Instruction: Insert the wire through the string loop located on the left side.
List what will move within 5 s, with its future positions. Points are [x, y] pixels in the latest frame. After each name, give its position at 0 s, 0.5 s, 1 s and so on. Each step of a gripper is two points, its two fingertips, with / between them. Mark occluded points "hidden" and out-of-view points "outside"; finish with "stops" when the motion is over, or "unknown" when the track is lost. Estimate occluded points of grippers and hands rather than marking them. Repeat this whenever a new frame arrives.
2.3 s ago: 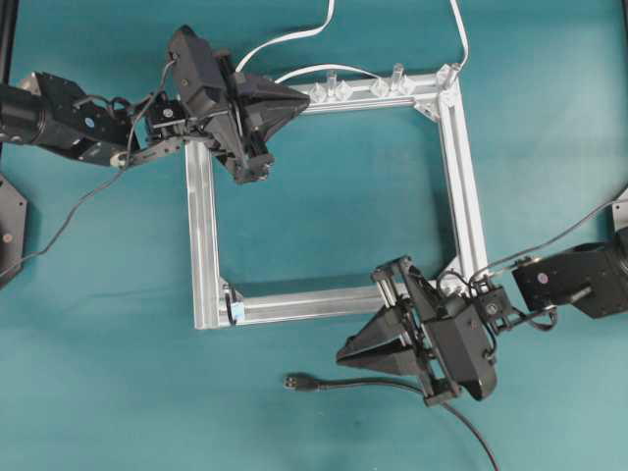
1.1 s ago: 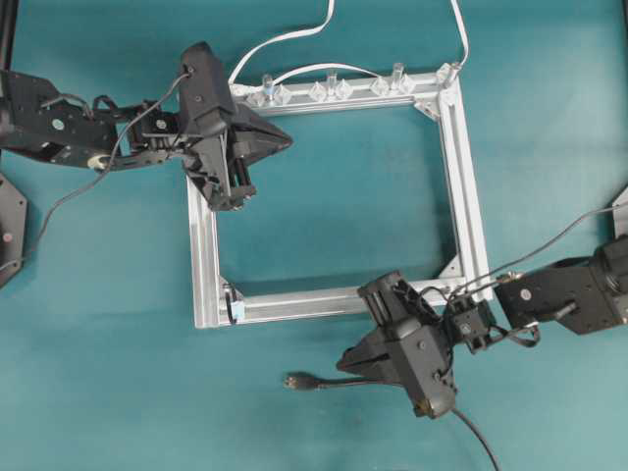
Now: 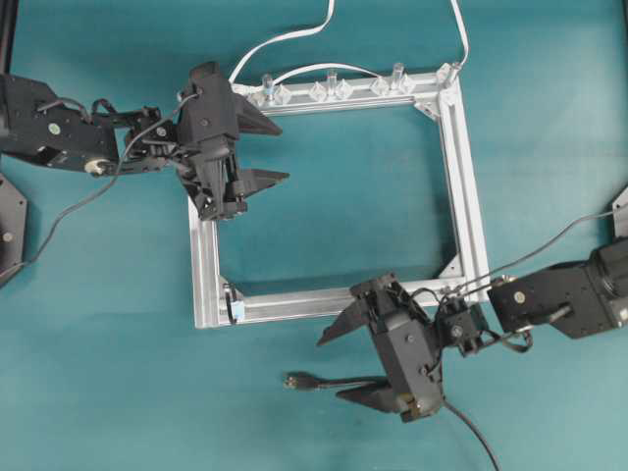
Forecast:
black USB cable: [400, 389] [400, 389] [400, 389] [402, 391] [404, 391] [410, 381] [417, 370] [422, 359] [424, 351] [426, 337] [423, 323]
robot's right gripper: [342, 407]/[321, 346] [326, 422]/[310, 362] [322, 422]/[307, 364] [325, 406]/[320, 384] [325, 403]/[321, 388] [329, 399]/[325, 384] [322, 382]/[318, 367] [320, 376]/[316, 361] [319, 371]/[315, 356] [315, 341]/[312, 326] [308, 321]/[305, 307]

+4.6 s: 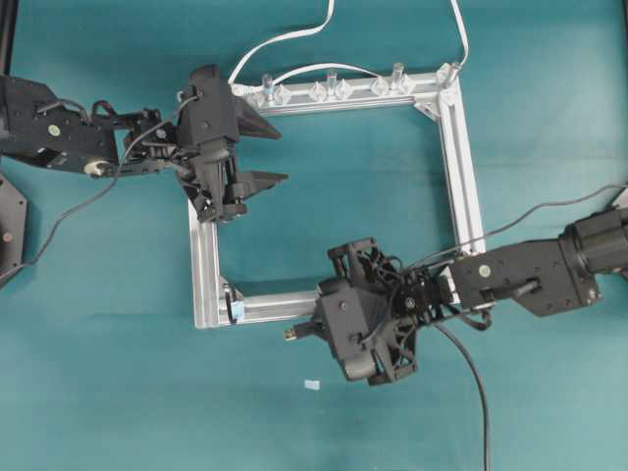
black USB cable: [426, 335] [422, 321] [418, 313] [417, 312] [416, 311] [413, 311] [397, 309] [383, 310] [378, 310] [374, 311] [372, 311]
robot's left gripper: [278, 129]/[287, 184] [278, 129]/[287, 184] [278, 129]/[287, 184] [278, 129]/[287, 184] [278, 129]/[286, 184] [278, 130]/[286, 185] [278, 130]/[286, 184] [278, 130]/[286, 185] [279, 134]/[287, 189] [279, 136]/[286, 191] [270, 138]/[277, 193]
robot's right gripper: [315, 337]/[311, 322] [305, 320]/[302, 305] [298, 308]/[297, 293] [297, 304]/[295, 290] [293, 304]/[292, 289] [292, 304]/[291, 290] [266, 308]/[265, 293] [252, 309]/[252, 294] [238, 311]/[238, 297] [233, 312]/[233, 297] [233, 312]/[232, 297]

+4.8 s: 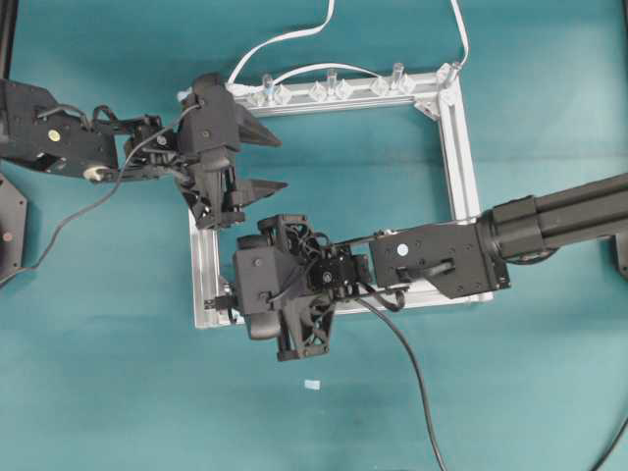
robot's left gripper: [278, 137]/[286, 192] [245, 144]/[251, 200] [210, 166]/[211, 224] [198, 176]/[198, 232] [199, 198]/[195, 255] [194, 263]/[189, 322] [208, 267]/[208, 331] [209, 265]/[209, 328] [213, 261]/[217, 322] [218, 277]/[221, 315] [217, 288]/[218, 305]

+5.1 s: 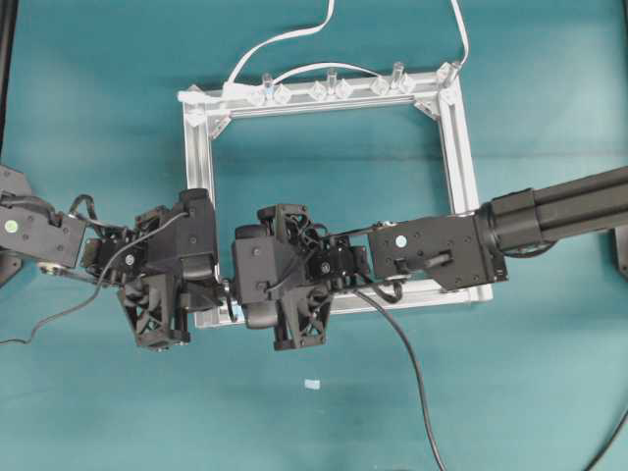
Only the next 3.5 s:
black USB cable: [372, 306] [372, 306] [371, 307] [353, 309] [357, 365] [359, 406] [357, 414] [359, 420]
robot's left gripper: [217, 288]/[218, 305] [219, 288]/[220, 305] [219, 289]/[220, 306] [198, 284]/[199, 301] [150, 287]/[150, 304] [103, 286]/[103, 304] [97, 292]/[96, 309] [95, 269]/[91, 331]
robot's right gripper: [232, 303]/[231, 288] [235, 307]/[235, 285] [243, 329]/[241, 264] [244, 330]/[241, 266] [247, 335]/[244, 271] stops

